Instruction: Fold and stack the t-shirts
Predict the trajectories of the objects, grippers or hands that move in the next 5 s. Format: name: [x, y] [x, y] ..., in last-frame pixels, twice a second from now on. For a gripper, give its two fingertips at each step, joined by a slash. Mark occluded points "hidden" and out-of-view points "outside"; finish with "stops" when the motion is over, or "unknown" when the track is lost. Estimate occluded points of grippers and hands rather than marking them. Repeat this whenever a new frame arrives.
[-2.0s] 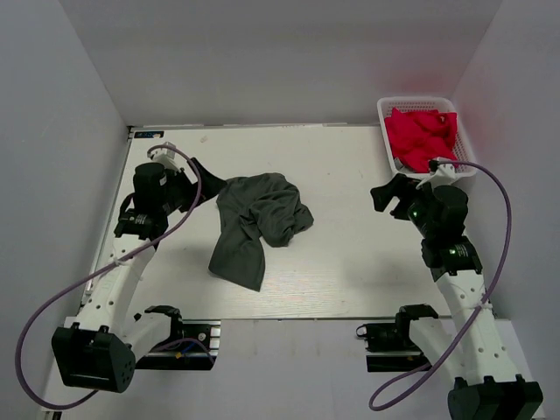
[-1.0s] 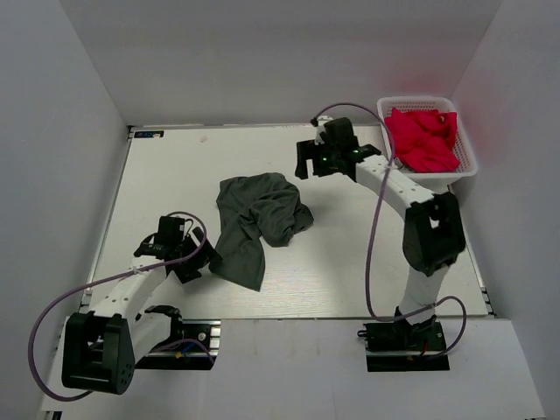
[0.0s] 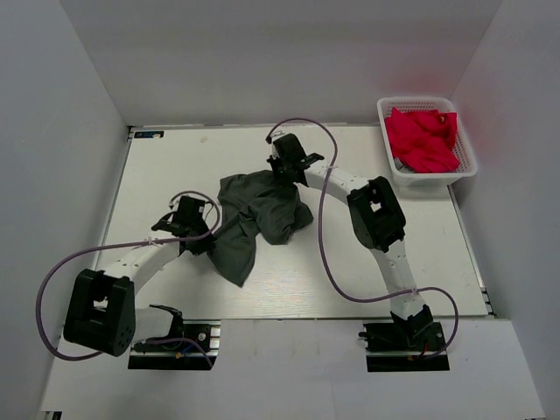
dark green t-shirt: [259, 221] [272, 168] [278, 170] [293, 208] [289, 222] [284, 212] [283, 211] [281, 209] [277, 201] stops
robot's left gripper: [213, 245]/[213, 245] [193, 173]/[193, 173] [149, 134]/[149, 134] [169, 125]/[169, 125] [179, 214]/[203, 200] [195, 185]/[220, 173] [202, 207]/[226, 198] [209, 237]/[233, 225] [192, 261]/[215, 245] [199, 277]/[210, 267] [208, 264]/[208, 264]
robot's right gripper: [279, 180]/[279, 180] [316, 124]/[316, 124] [361, 121]/[361, 121] [362, 119]/[362, 119] [311, 180]/[336, 174] [326, 216]/[352, 214] [330, 242]/[356, 244] [334, 197]/[359, 202] [342, 192]/[367, 196] [351, 223]/[376, 229] [357, 258]/[382, 266]

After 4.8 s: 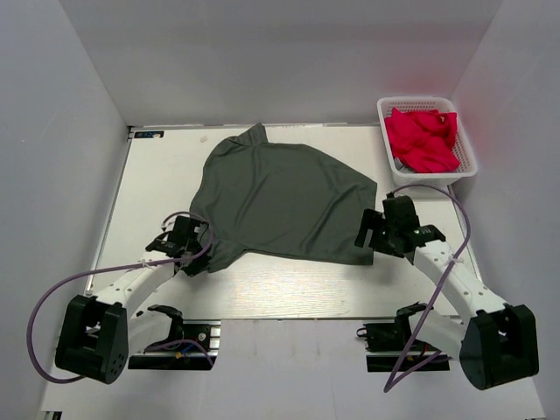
dark green t-shirt: [277, 201] [277, 201] [280, 195] [283, 179] [267, 182] [276, 213] [289, 246] [277, 240] [271, 237] [270, 247] [270, 251]
robot's left gripper: [207, 266]/[207, 266] [212, 259]/[212, 259] [214, 232]/[214, 232] [194, 154]/[194, 154] [112, 112]/[112, 112] [116, 92]/[116, 92] [217, 159]/[217, 159] [226, 159]/[226, 159] [217, 167]/[217, 167] [204, 204]/[204, 204] [210, 257]/[219, 251]
robot's right gripper: [357, 242]/[383, 249] [355, 258]/[377, 267] [364, 247]/[364, 247] [387, 160]/[387, 160] [463, 121]/[463, 121] [452, 126]/[452, 126] [361, 176]/[361, 176] [351, 172]/[351, 172] [356, 169]/[356, 169] [362, 190]/[362, 190] [359, 214]/[367, 215]

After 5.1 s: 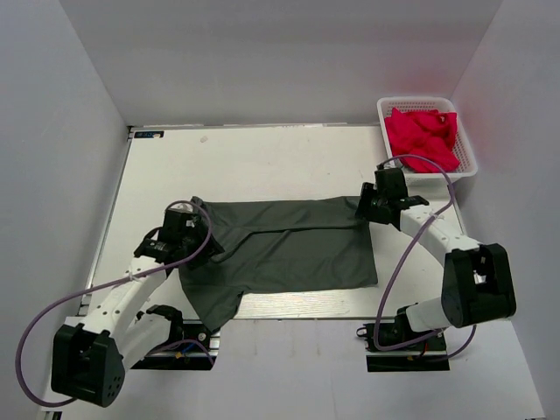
dark green t-shirt: [270, 251] [270, 251] [270, 251] [268, 249] [264, 246] [263, 244] [263, 243] [271, 211] [272, 205] stops
robot's left gripper: [207, 259]/[223, 249] [196, 218]/[219, 203] [194, 214]/[201, 209] [190, 211]/[196, 207] [173, 209]/[184, 201] [177, 203]/[188, 196] [187, 200]/[187, 200] [196, 170]/[196, 170] [179, 167]/[201, 153] [192, 241]/[212, 225] [213, 273]/[230, 260]
robot's right gripper: [356, 213]/[370, 216] [351, 201]/[376, 205] [352, 203]/[372, 206] [356, 203]/[367, 205] [357, 202]/[370, 204] [352, 188]/[367, 191] [357, 196]/[357, 196] [361, 169]/[361, 169] [356, 145]/[381, 149] [361, 202]/[385, 211] [363, 207]/[386, 218]

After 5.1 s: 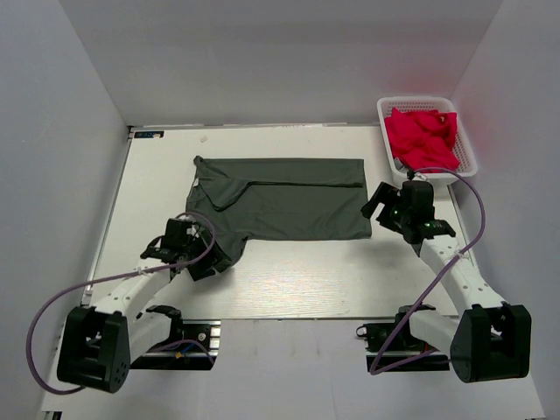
dark green t-shirt: [272, 205] [272, 205] [272, 205] [274, 203] [274, 202] [274, 202] [275, 199] [275, 191] [276, 186] stops
robot's left gripper: [214, 271]/[230, 260] [222, 267]/[222, 267] [227, 263]/[227, 263] [230, 256]/[230, 256] [231, 248]/[231, 248] [231, 248]/[231, 248] [234, 216]/[234, 216] [224, 182]/[224, 182] [214, 169]/[214, 169] [195, 165]/[214, 150] [211, 177]/[231, 163]
robot's right gripper: [363, 209]/[386, 219] [366, 220]/[390, 231] [358, 238]/[378, 247] [364, 238]/[367, 239] [363, 231]/[374, 235] [367, 234]/[367, 234] [363, 212]/[363, 212] [362, 190]/[362, 190] [362, 171]/[362, 171] [350, 159]/[372, 168] [334, 168]/[357, 174]

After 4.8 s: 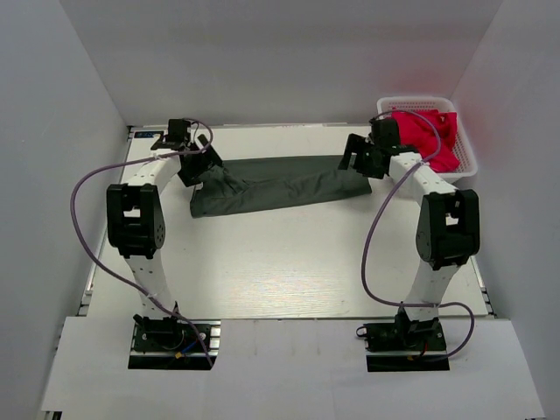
dark green t-shirt: [277, 185] [277, 183] [276, 191] [277, 203] [276, 205] [276, 204] [276, 204] [276, 204] [276, 204] [275, 200] [275, 194]
robot's left gripper: [201, 181]/[221, 166] [217, 183]/[236, 169] [232, 147]/[246, 132] [275, 138]/[288, 127] [269, 133]/[282, 121] [258, 107]/[278, 100] [243, 256]/[267, 251] [247, 276]/[268, 275] [253, 275]/[261, 275] [256, 277]/[256, 277] [262, 240]/[262, 240]
robot's right gripper: [340, 167]/[363, 174] [332, 176]/[353, 182] [307, 250]/[330, 252] [247, 307]/[257, 290] [258, 304]/[270, 283] [282, 270]/[306, 262] [301, 276]/[326, 273] [290, 277]/[313, 276] [294, 272]/[310, 273] [301, 275]/[301, 275] [294, 242]/[294, 242]

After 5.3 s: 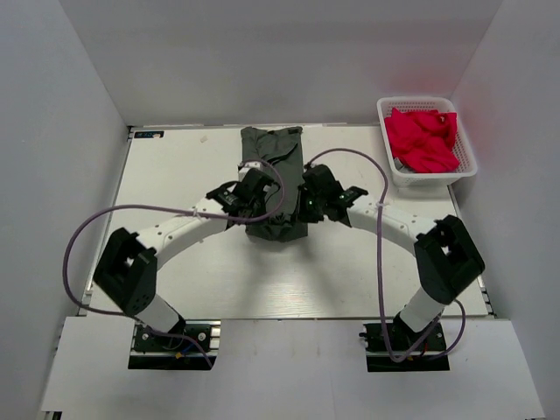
dark green t-shirt: [275, 184] [274, 178] [274, 174] [274, 174] [274, 174] [274, 174] [277, 183] [282, 214] [284, 237] [284, 232] [284, 229]
robot's left gripper: [260, 216]/[260, 216] [256, 176]/[256, 176] [253, 176]/[253, 176] [223, 155]/[247, 147] [230, 213]/[254, 207] [244, 219]/[257, 216] [254, 219]/[254, 219] [258, 255]/[258, 255] [259, 262]/[259, 262] [260, 233]/[260, 233] [253, 214]/[253, 214]
robot's right gripper: [293, 218]/[293, 218] [291, 178]/[291, 178] [289, 174]/[290, 174] [293, 152]/[314, 157] [294, 199]/[315, 202] [292, 209]/[309, 213] [301, 215]/[301, 215] [319, 252]/[319, 252] [326, 259]/[326, 259] [321, 221]/[321, 221] [317, 198]/[317, 198]

